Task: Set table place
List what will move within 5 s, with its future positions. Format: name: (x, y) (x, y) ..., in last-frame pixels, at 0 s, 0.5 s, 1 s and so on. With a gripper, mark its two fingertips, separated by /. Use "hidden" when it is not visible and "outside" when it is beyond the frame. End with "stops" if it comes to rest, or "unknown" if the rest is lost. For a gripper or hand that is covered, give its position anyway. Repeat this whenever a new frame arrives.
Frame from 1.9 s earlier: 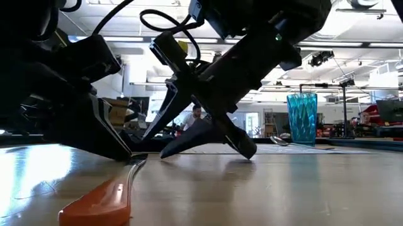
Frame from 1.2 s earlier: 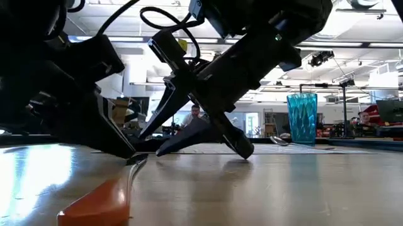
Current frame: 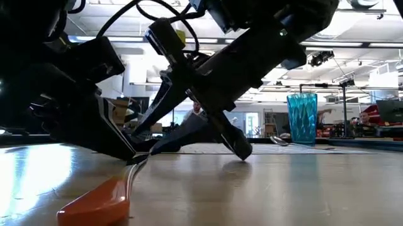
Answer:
orange-handled table knife: (111, 195) (111, 194) (67, 185) (64, 171) (29, 171) (1, 173) (23, 173) (61, 175) (84, 170) (94, 165) (97, 164)
left gripper: (135, 154)/(130, 159) (135, 154)/(130, 159) (132, 154)/(127, 159) (136, 154)/(131, 159) (113, 135)/(107, 139) (85, 110)/(79, 114) (64, 110)/(57, 114) (52, 146)/(45, 151) (76, 164)/(69, 169) (109, 155)/(104, 160) (103, 133)/(96, 137)
right gripper: (133, 135)/(150, 153) (131, 145)/(149, 158) (124, 144)/(142, 158) (104, 136)/(112, 157) (55, 120)/(74, 125) (14, 105)/(42, 98) (18, 123)/(35, 121) (52, 158)/(57, 164) (76, 158)/(82, 164) (172, 155)/(177, 160) (189, 157)/(193, 161)

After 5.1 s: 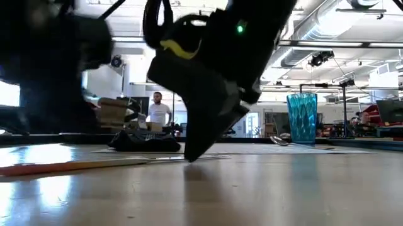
orange-handled table knife: (98, 164) (100, 172) (106, 176) (106, 180) (87, 195) (83, 196) (83, 195) (83, 196) (83, 196) (83, 196) (78, 196)
left gripper: (100, 127)/(93, 132) (82, 152)/(73, 159) (90, 136)/(82, 142) (96, 125)/(90, 129) (99, 118)/(93, 122) (108, 105)/(102, 108) (112, 119)/(107, 123) (120, 128)/(115, 131) (128, 133)/(122, 137) (137, 145)/(132, 150) (141, 155)/(136, 161)
right gripper: (187, 157)/(191, 161) (180, 157)/(185, 162) (154, 152)/(159, 156) (138, 153)/(142, 156) (135, 160)/(139, 164) (142, 145)/(146, 149) (130, 140)/(134, 144) (139, 151)/(143, 157) (147, 157)/(152, 163) stops

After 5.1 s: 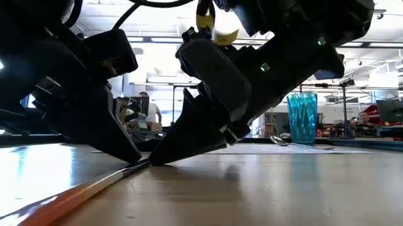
orange-handled table knife: (77, 196) (76, 191) (77, 191) (75, 191) (76, 192) (75, 192) (72, 191) (69, 191) (70, 192) (74, 193) (76, 193)
left gripper: (141, 156)/(135, 162) (144, 157)/(138, 163) (145, 157)/(140, 163) (145, 157)/(140, 163) (145, 148)/(140, 154) (145, 146)/(139, 151) (144, 150)/(138, 155) (144, 154)/(137, 159) (144, 156)/(137, 161) stops
right gripper: (149, 159)/(154, 164) (152, 140)/(172, 160) (150, 136)/(175, 162) (136, 140)/(161, 164) (137, 139)/(162, 163) (137, 138)/(161, 162) (134, 137)/(156, 160) (131, 137)/(152, 158) (133, 140)/(149, 155) (137, 145)/(147, 151) (143, 147)/(149, 150)

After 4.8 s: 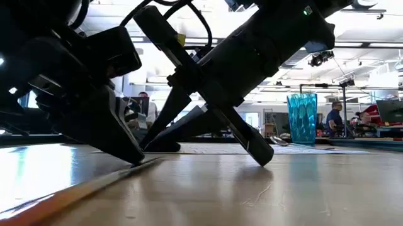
orange-handled table knife: (76, 193) (77, 193) (77, 193) (78, 193) (78, 193) (78, 192) (77, 192) (76, 192) (74, 191) (69, 183) (63, 175)
left gripper: (144, 157)/(139, 163) (143, 157)/(138, 164) (142, 158)/(137, 164) (144, 158)/(138, 164) (147, 158)/(141, 164) (150, 158)/(144, 163) (153, 157)/(148, 163) (157, 157)/(151, 163) stops
right gripper: (140, 148)/(145, 149) (147, 145)/(154, 150) (154, 143)/(162, 150) (157, 138)/(167, 146) (156, 132)/(169, 140) (156, 126)/(172, 134) (154, 131)/(172, 144) (152, 136)/(172, 154) (150, 142)/(172, 164) (155, 144)/(177, 165) (160, 146)/(182, 166)

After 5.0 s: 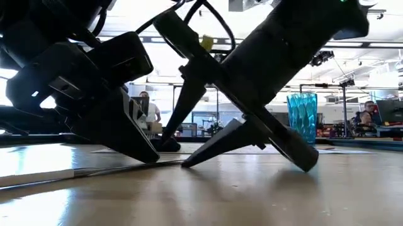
orange-handled table knife: (63, 175) (63, 175) (64, 176) (71, 180) (82, 188) (93, 197) (123, 204) (133, 202) (125, 196) (121, 192) (141, 196)
left gripper: (159, 157)/(154, 163) (160, 157)/(154, 163) (160, 157)/(155, 162) (160, 156)/(154, 162) (157, 155)/(151, 161) (153, 155)/(147, 161) (158, 157)/(153, 164) (169, 150)/(164, 157) (181, 138)/(176, 143) (188, 139)/(183, 145) (188, 159)/(182, 165)
right gripper: (160, 146)/(182, 166) (157, 146)/(178, 166) (154, 147)/(173, 165) (148, 145)/(163, 163) (146, 146)/(157, 158) (145, 147)/(150, 153) (148, 146)/(161, 155) (171, 140)/(191, 153) (206, 131)/(231, 146) (218, 132)/(245, 148) (200, 146)/(227, 160)

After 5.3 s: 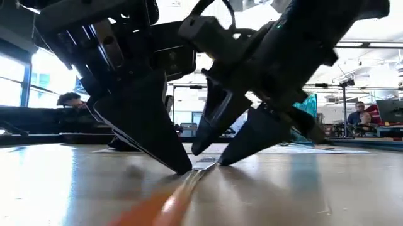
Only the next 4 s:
orange-handled table knife: (172, 202) (188, 201) stops
left gripper: (191, 167)/(184, 173) (178, 113)/(173, 119) (174, 121)/(169, 125) (179, 105)/(174, 110) (190, 79)/(184, 85) (193, 134)/(178, 149) (192, 139)/(179, 154) (197, 141)/(182, 155) (201, 142)/(184, 156)
right gripper: (195, 153)/(220, 164) (213, 92)/(234, 107) (196, 119)/(210, 126) (235, 81)/(240, 87) (258, 51)/(263, 59) (210, 107)/(215, 114) (217, 118)/(222, 124) (213, 133)/(218, 139) (210, 149)/(214, 154)

